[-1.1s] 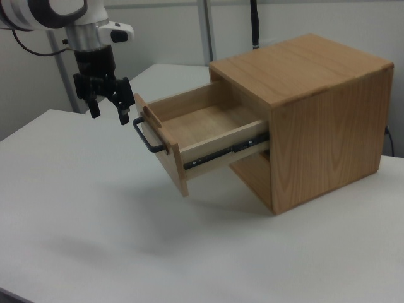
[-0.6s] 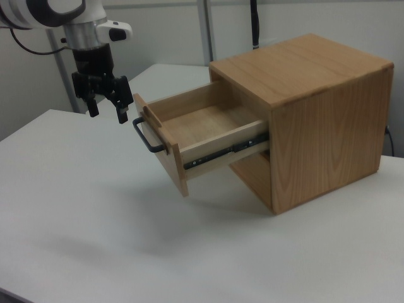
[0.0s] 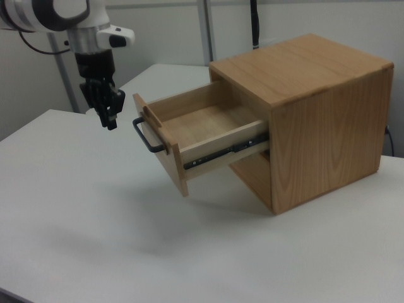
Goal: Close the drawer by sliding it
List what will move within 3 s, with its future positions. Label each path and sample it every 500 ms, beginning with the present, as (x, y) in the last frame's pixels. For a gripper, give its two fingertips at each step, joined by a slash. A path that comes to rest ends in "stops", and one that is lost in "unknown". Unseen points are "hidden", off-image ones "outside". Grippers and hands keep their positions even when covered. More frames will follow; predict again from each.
wooden drawer with black handle: (199, 131) (206, 129) (212, 127) (241, 116) (263, 107) (270, 105) (276, 103)
robot gripper: (105, 125)/(112, 128) (123, 128)/(129, 131) (141, 132)/(146, 135) (178, 120)/(182, 122) (202, 111)/(206, 114) stops

